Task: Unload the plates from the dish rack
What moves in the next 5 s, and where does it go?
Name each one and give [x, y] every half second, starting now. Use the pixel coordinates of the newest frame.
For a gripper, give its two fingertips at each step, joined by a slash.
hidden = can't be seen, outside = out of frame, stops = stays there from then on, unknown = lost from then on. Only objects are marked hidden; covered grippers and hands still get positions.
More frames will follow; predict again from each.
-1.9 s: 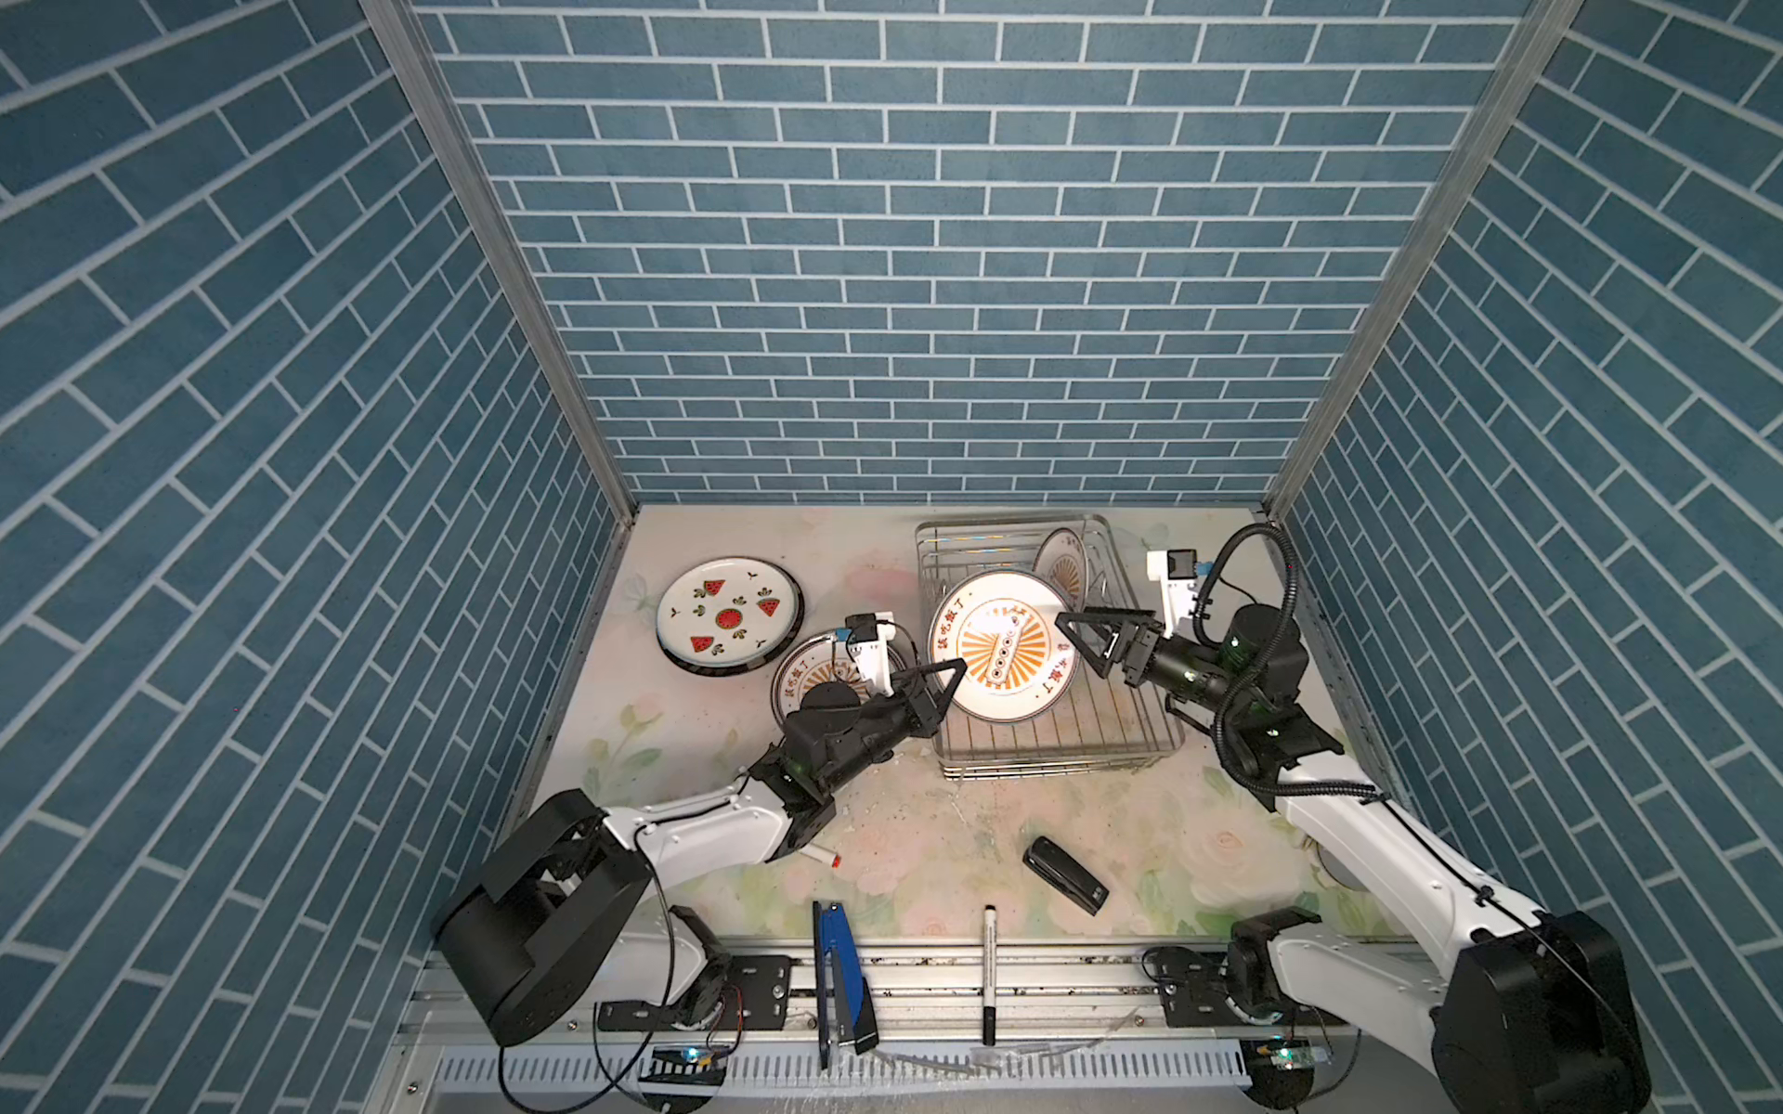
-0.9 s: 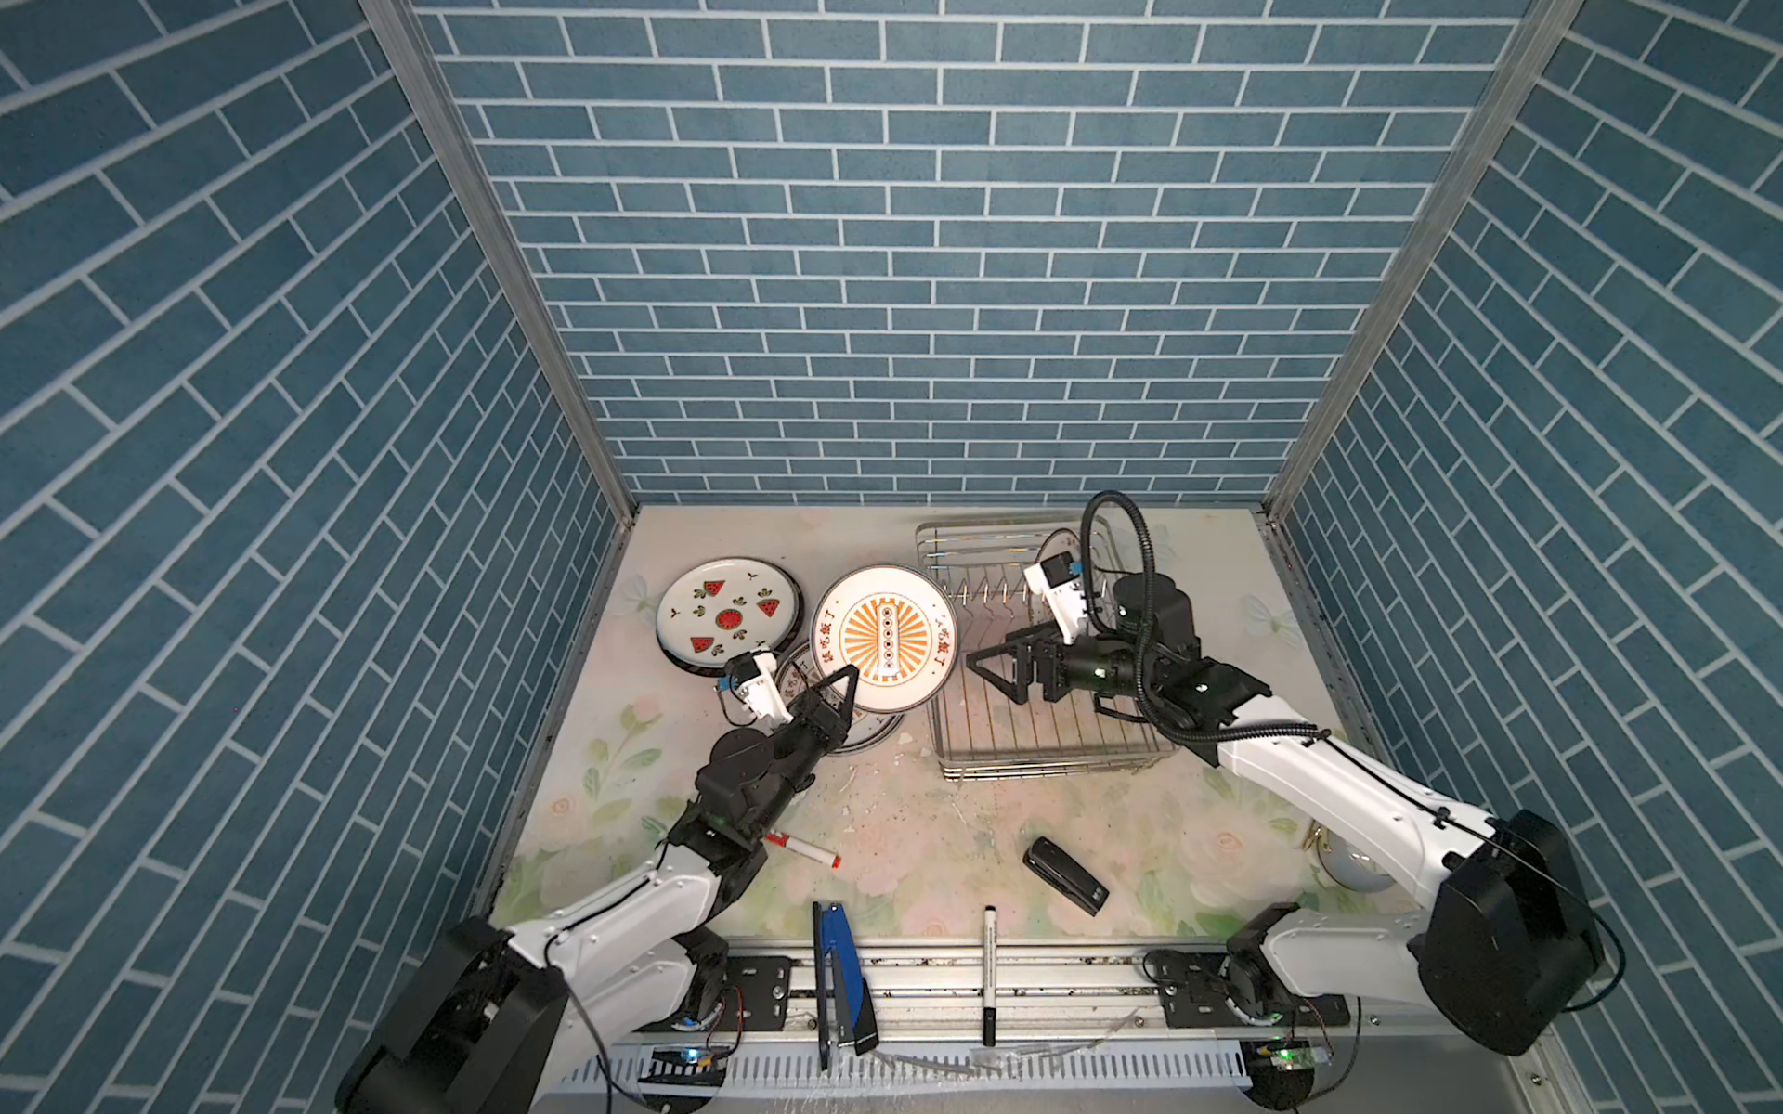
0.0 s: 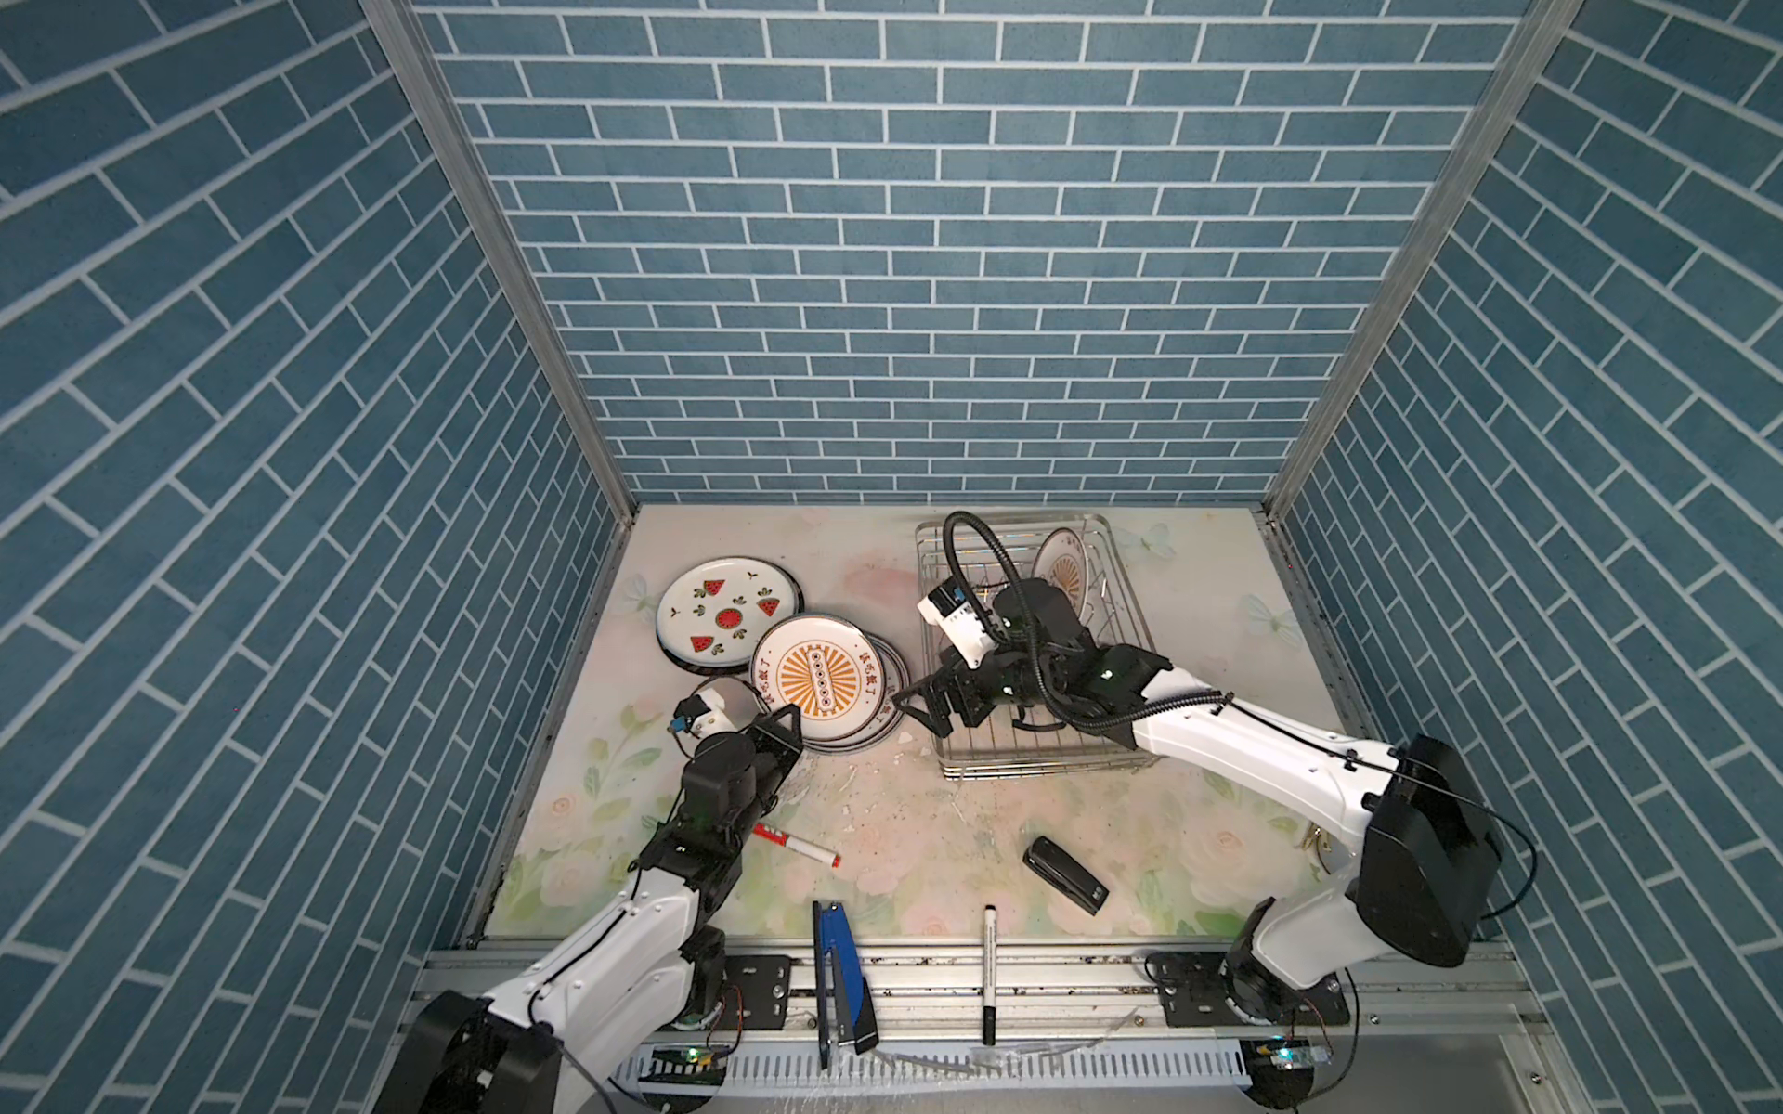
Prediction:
robot's left gripper: [795, 711]/[797, 708] [803, 725]/[805, 722] [811, 722]/[816, 713] [797, 725]/[814, 697] [787, 730]/[807, 700] [781, 735]/[804, 703] [786, 713]/[830, 675] [903, 682]/[955, 693] [936, 677]/[987, 690] [927, 672]/[979, 679] [911, 672]/[963, 673]
robot's right gripper: [896, 700]/[941, 659] [886, 710]/[930, 668] [883, 715]/[928, 669] [885, 713]/[931, 666] [886, 713]/[933, 666] [887, 709]/[936, 663] [942, 638]/[1003, 602] [1042, 556]/[1105, 551] [1074, 548]/[1101, 547] [1076, 560]/[1092, 559] [1081, 559]/[1086, 558]

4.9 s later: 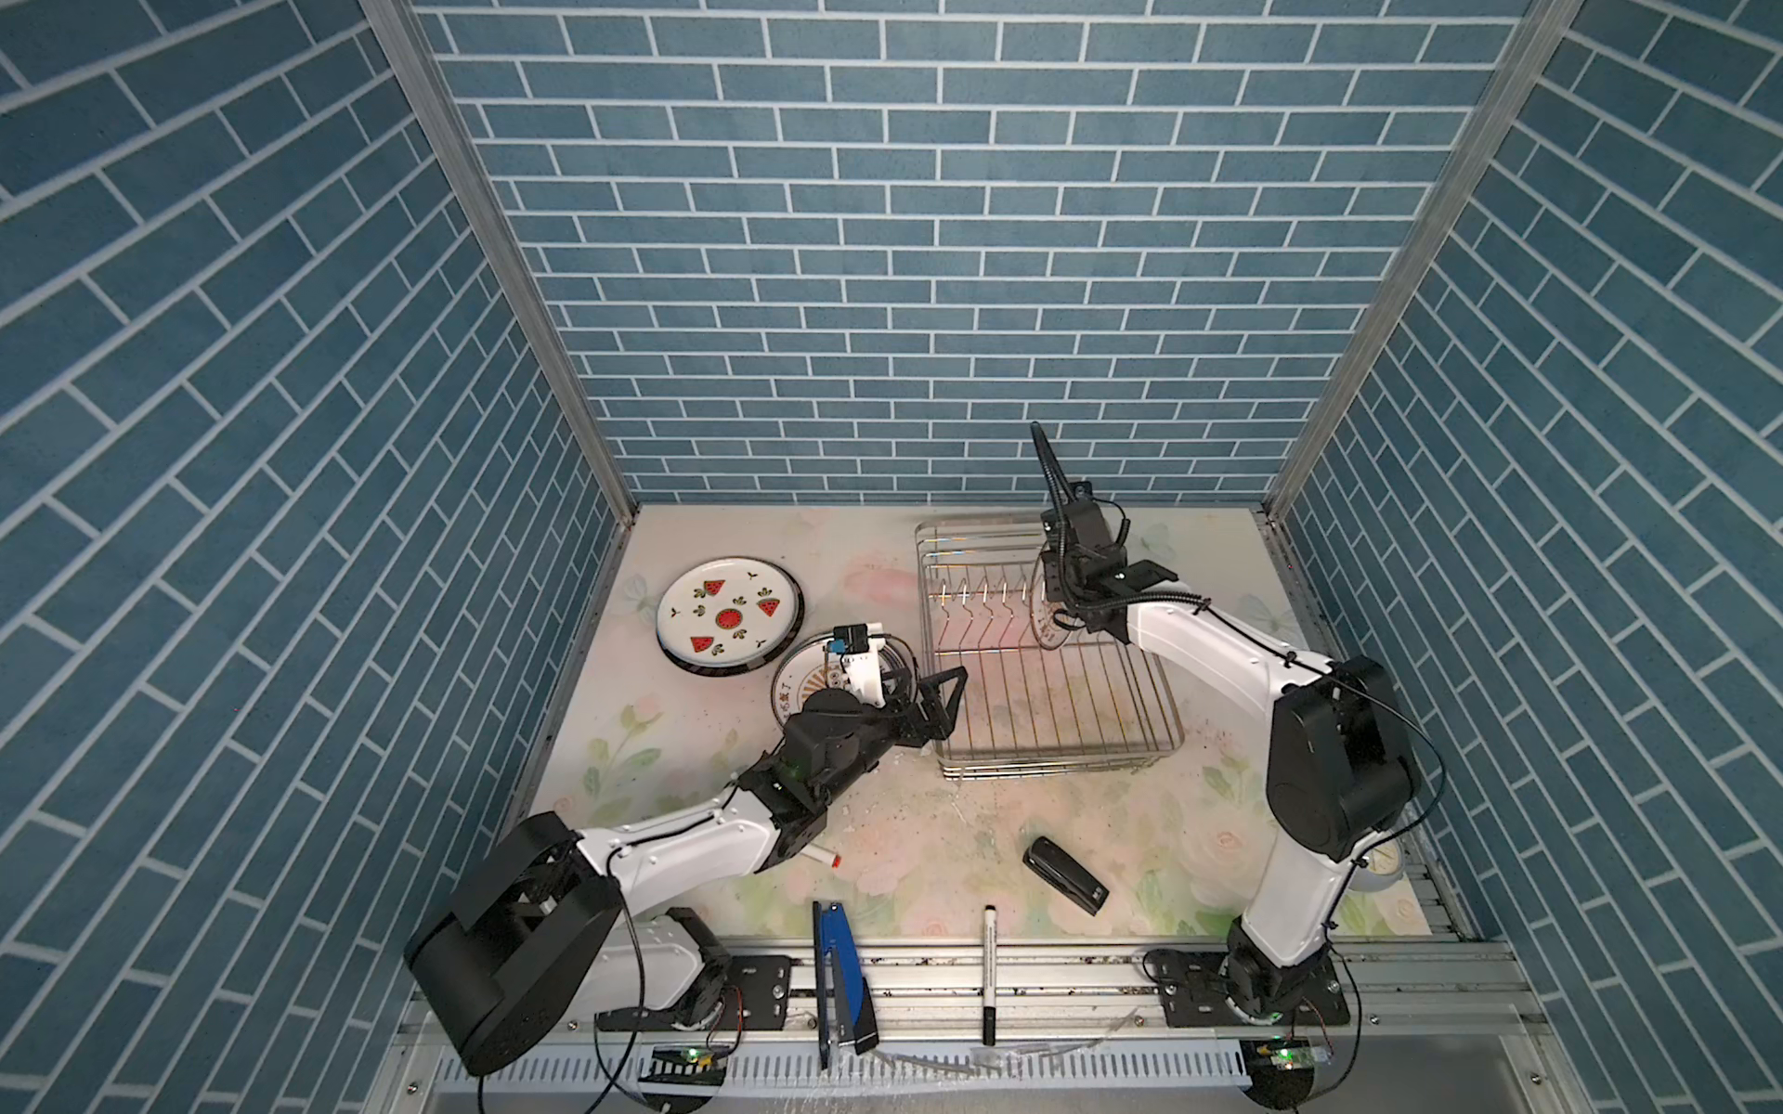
white plate with orange sunburst: [1053, 585] [1058, 576] [1067, 568] [1081, 563] [1053, 590] [1034, 610] [1015, 630] [997, 645] [990, 650] [971, 642] [927, 638]
robot's left gripper: [912, 672]/[965, 673] [908, 670]/[961, 670] [905, 674]/[958, 673] [913, 675]/[964, 681] [911, 675]/[958, 691] [921, 674]/[956, 691] [944, 670]/[957, 676] [952, 672]/[955, 673] [949, 673]/[952, 673] [934, 675]/[936, 675] [900, 673]/[902, 673]
robot's right gripper: [1081, 559]/[1086, 558] [1080, 557]/[1084, 556] [1097, 529]/[1102, 528] [1116, 542]/[1121, 542] [1107, 570]/[1111, 569] [1071, 602]/[1074, 601] [1064, 612]/[1066, 610] [1052, 613]/[1054, 612] [1041, 616]/[1047, 612] [1026, 624]/[1055, 609] [1027, 620]/[1061, 609]

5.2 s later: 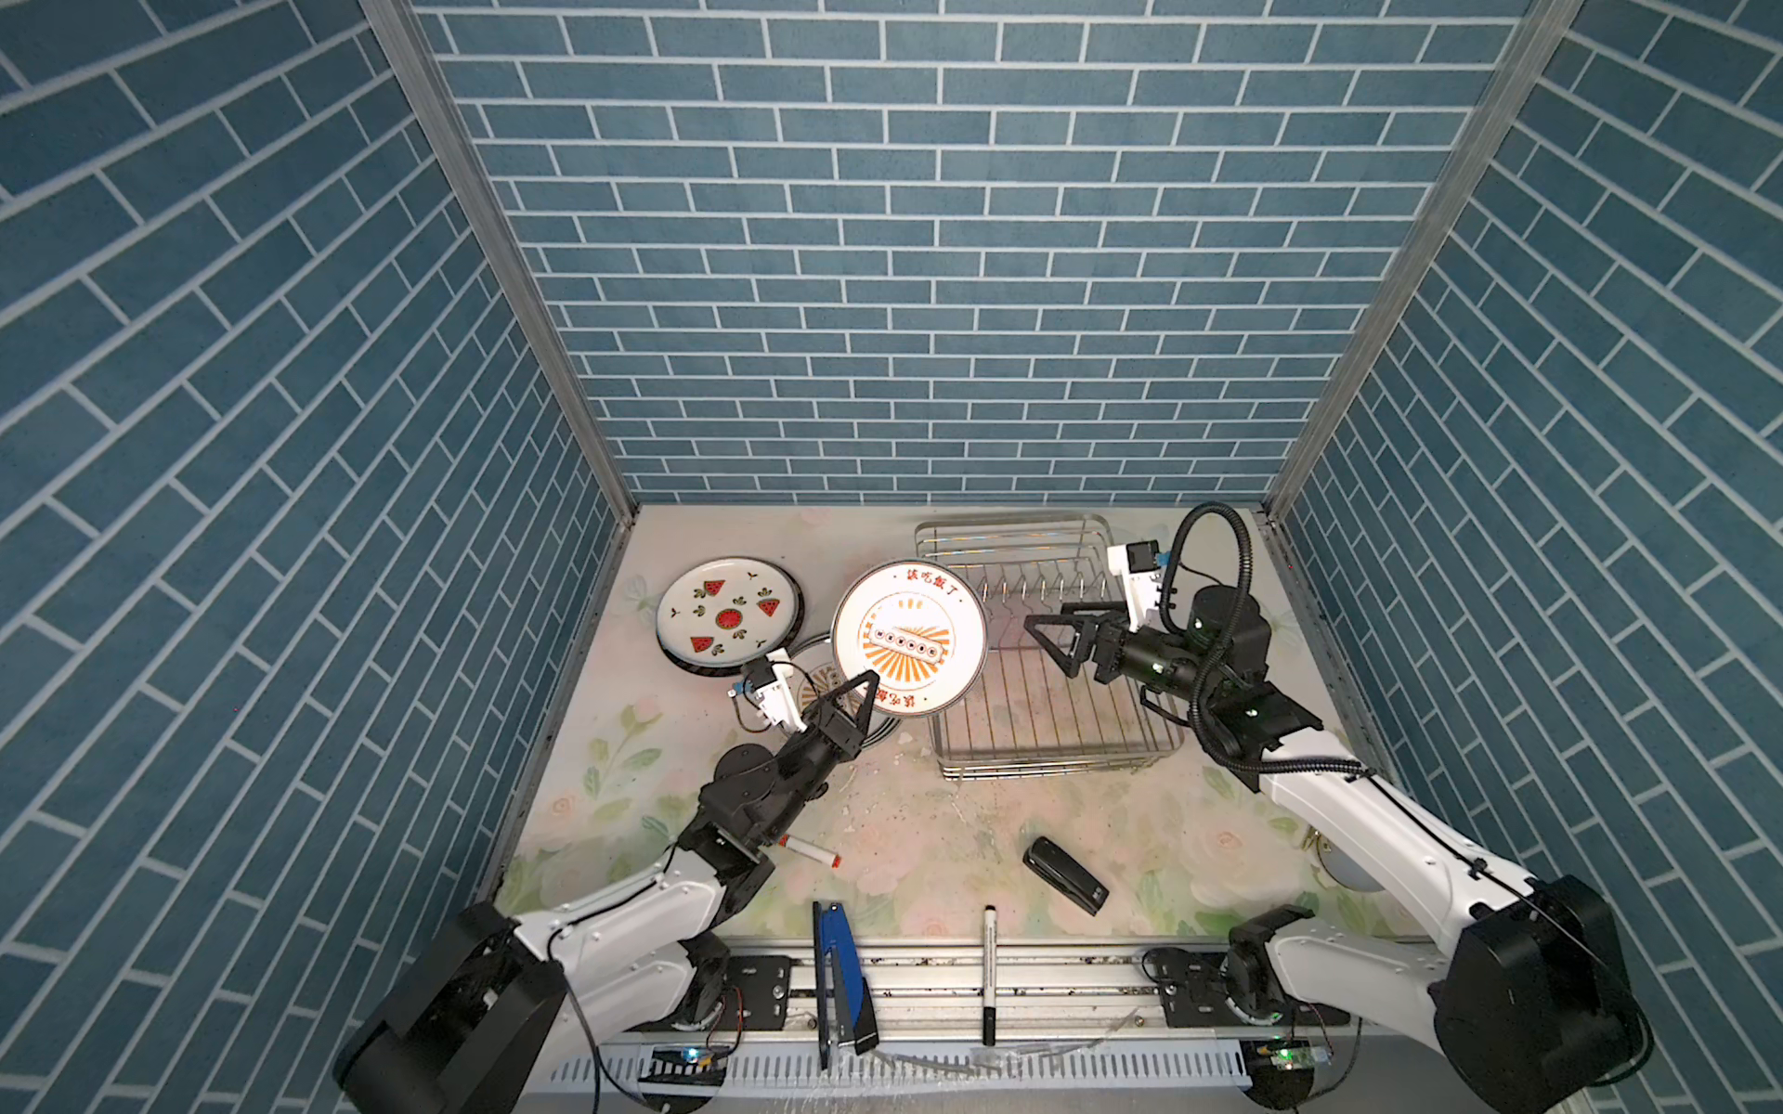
white plate with orange sunburst: [908, 638] [846, 658] [810, 677] [824, 695] [827, 699] stops
robot's left gripper: [875, 675]/[876, 674] [804, 697]/[805, 695] [789, 728]/[790, 725] [802, 736]/[804, 733] [805, 739]/[807, 735] [807, 739]/[812, 724] [811, 737]/[823, 703] [802, 739]/[818, 700] [790, 748]/[808, 708] [795, 738]/[814, 698] [737, 712]/[779, 655]
robot's right gripper: [1027, 620]/[1061, 610] [969, 652]/[1007, 628] [915, 702]/[957, 664] [899, 704]/[945, 661] [900, 710]/[947, 666] [902, 710]/[948, 666] [903, 709]/[950, 664] [905, 707]/[952, 663] [905, 704]/[953, 659] [908, 702]/[956, 657] [990, 604]/[1057, 581]

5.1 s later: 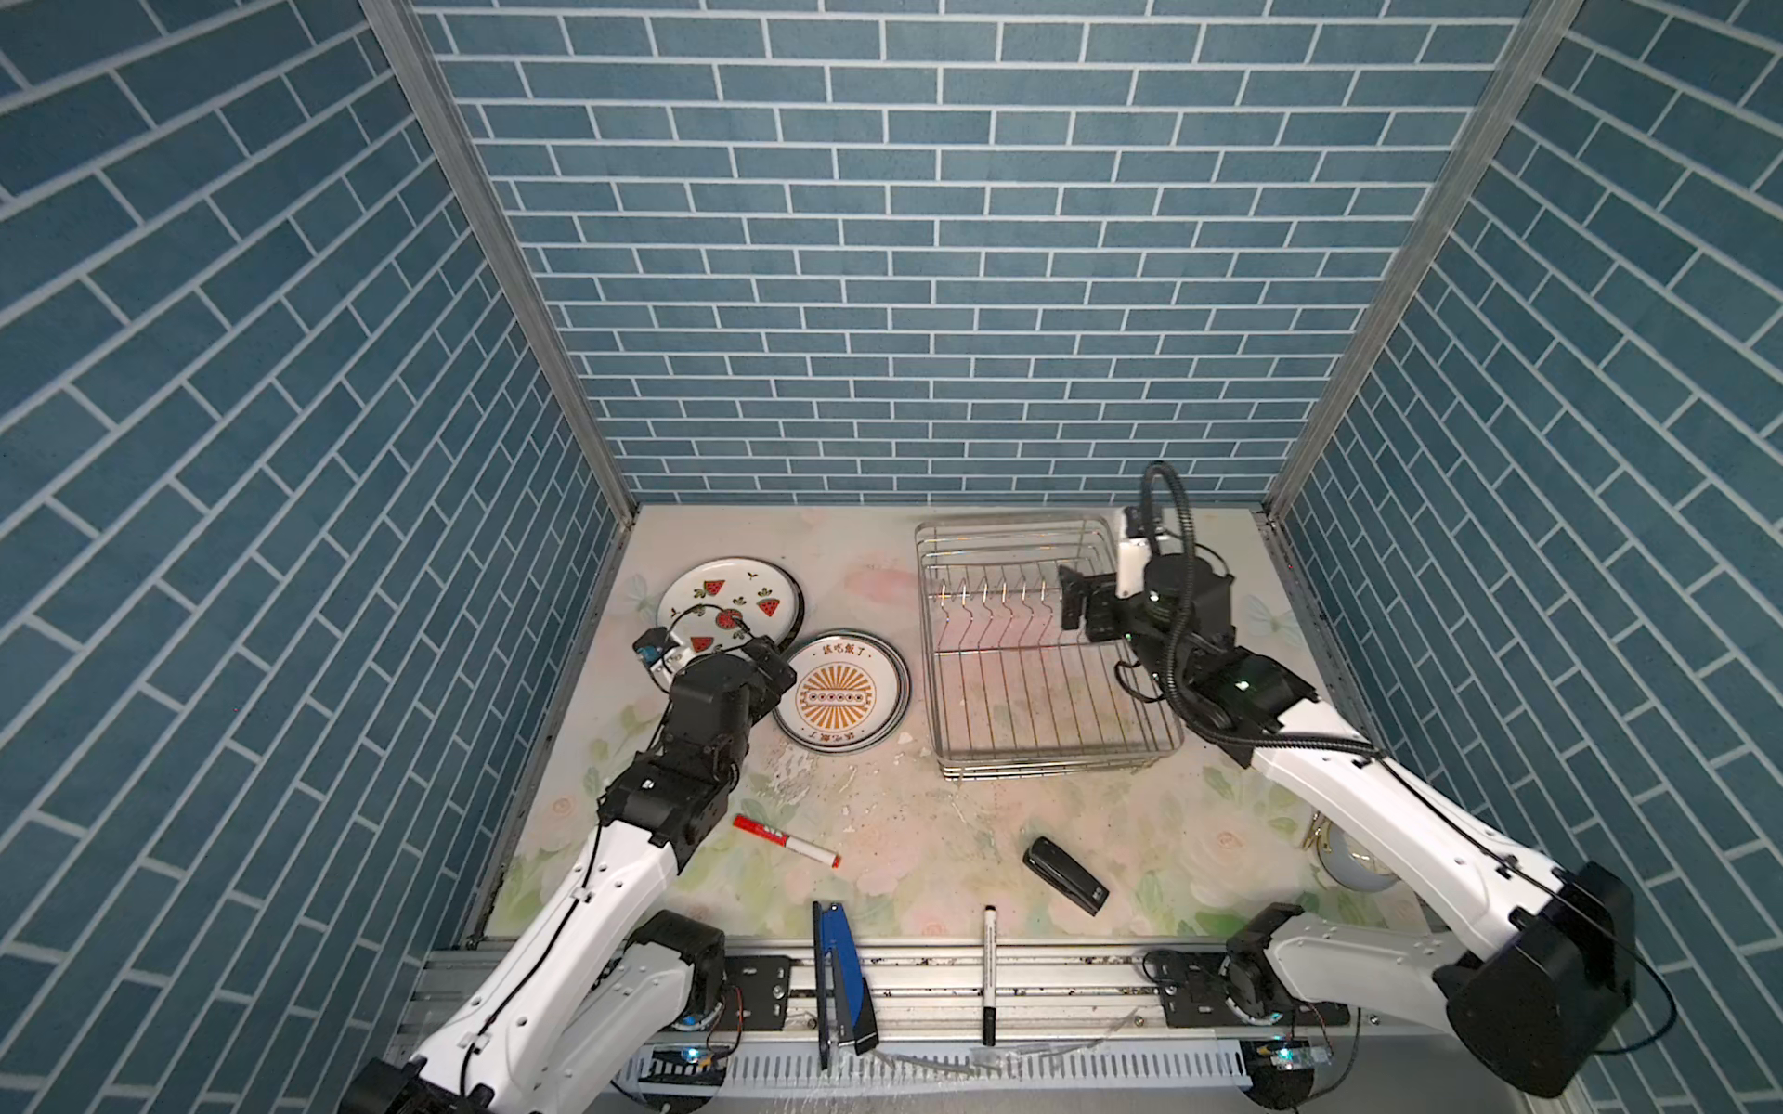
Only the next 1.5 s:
robot's left gripper: [715, 688]/[769, 640] [617, 661]/[693, 624] [610, 696]/[683, 664] [652, 677]/[722, 658]
robot's right gripper: [1061, 570]/[1136, 561] [1257, 621]/[1332, 645] [1216, 666]/[1285, 683] [1197, 654]/[1266, 668]

